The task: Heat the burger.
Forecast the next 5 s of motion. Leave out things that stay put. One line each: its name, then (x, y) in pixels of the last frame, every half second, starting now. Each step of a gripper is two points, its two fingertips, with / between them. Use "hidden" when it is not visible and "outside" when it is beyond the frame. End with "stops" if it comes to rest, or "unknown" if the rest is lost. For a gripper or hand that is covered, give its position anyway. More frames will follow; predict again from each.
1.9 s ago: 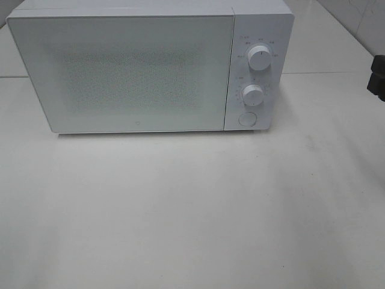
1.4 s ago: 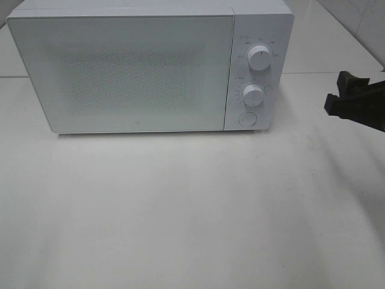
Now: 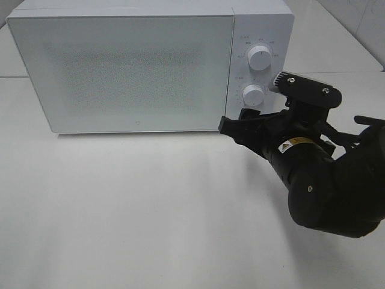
white microwave door: (129, 74) (129, 74) (129, 74) (129, 74) (129, 74) (129, 74) (129, 74) (115, 89) (92, 114) (73, 128) (55, 135)
right gripper: (244, 113)/(250, 112) (246, 128)/(249, 125) (249, 139)/(249, 134) (248, 132)/(248, 127) (246, 124)/(246, 120) (246, 122)/(246, 118) (247, 121)/(247, 117) (247, 121)/(247, 117) (247, 121)/(247, 117) (247, 123)/(247, 119) (247, 127)/(247, 122)

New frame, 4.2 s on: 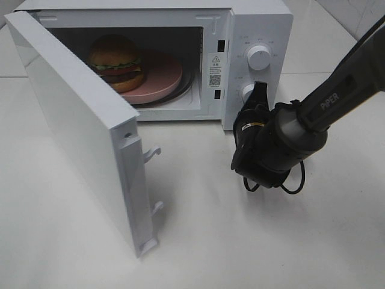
white microwave door: (83, 123) (66, 130) (48, 138) stops
right gripper: (247, 121)/(247, 117) (247, 125)/(247, 120) (247, 128)/(247, 124) (236, 137)/(239, 141) (232, 145)/(236, 147) (237, 145)/(244, 148) (238, 137)/(243, 141) (240, 123)/(246, 126) (226, 129)/(236, 130) (201, 125)/(210, 131) (172, 112)/(177, 123)

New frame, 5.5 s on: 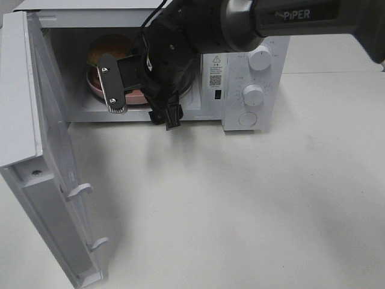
pink plate: (135, 77) (135, 77) (135, 77) (134, 77) (133, 78) (133, 78) (133, 84) (138, 93) (147, 103) (159, 112) (175, 120)
burger: (115, 64) (115, 64) (115, 64) (115, 64) (114, 64) (113, 65) (112, 72) (116, 82) (124, 92) (134, 100) (148, 106)
right gripper: (152, 107)/(155, 120) (155, 100)/(159, 114) (151, 99)/(153, 116) (147, 99)/(148, 113) (143, 99)/(144, 105) (143, 100)/(144, 106) (145, 106)/(146, 112) (155, 115)/(156, 120) (169, 123)/(169, 129) (185, 133)/(186, 139) (207, 144)/(207, 151)

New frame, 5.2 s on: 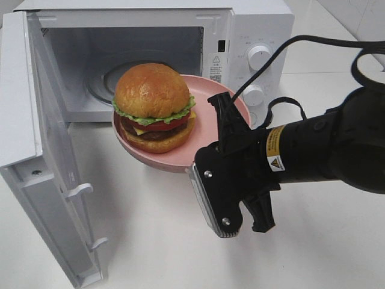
pink plate: (182, 123) (225, 134) (268, 145) (334, 138) (384, 128) hidden hidden hidden (384, 204) stops
burger: (154, 108) (197, 117) (240, 125) (308, 116) (360, 104) hidden hidden hidden hidden hidden hidden
right gripper: (215, 149)/(216, 155) (261, 161)/(261, 169) (307, 174)/(307, 182) (355, 166)/(355, 174) (384, 163)/(384, 171) (384, 180)/(384, 188) (384, 190)/(384, 197) (383, 202)/(383, 209) (379, 207)/(374, 219) (375, 201)/(358, 219) (368, 191)/(347, 214)

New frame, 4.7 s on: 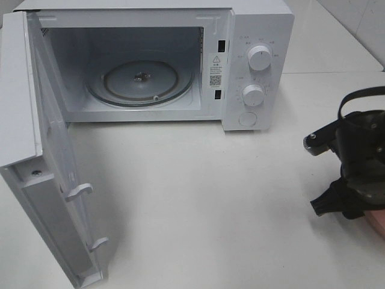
right gripper: (373, 196)/(352, 216) (371, 188)/(350, 212) (384, 184)/(368, 208) outside outside outside outside outside outside outside outside

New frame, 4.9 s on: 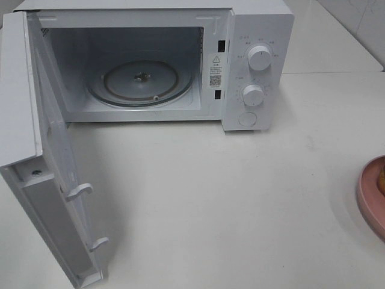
white microwave door: (46, 138) (46, 138) (46, 138) (50, 137) (73, 128) (100, 113) (121, 92) (128, 78) (128, 76) stops
left gripper: outside outside outside outside outside (79, 102)/(82, 108) (118, 88)/(121, 94) (147, 75)/(150, 80) (168, 58)/(171, 62) (197, 56)/(200, 60) (188, 57)/(193, 60)

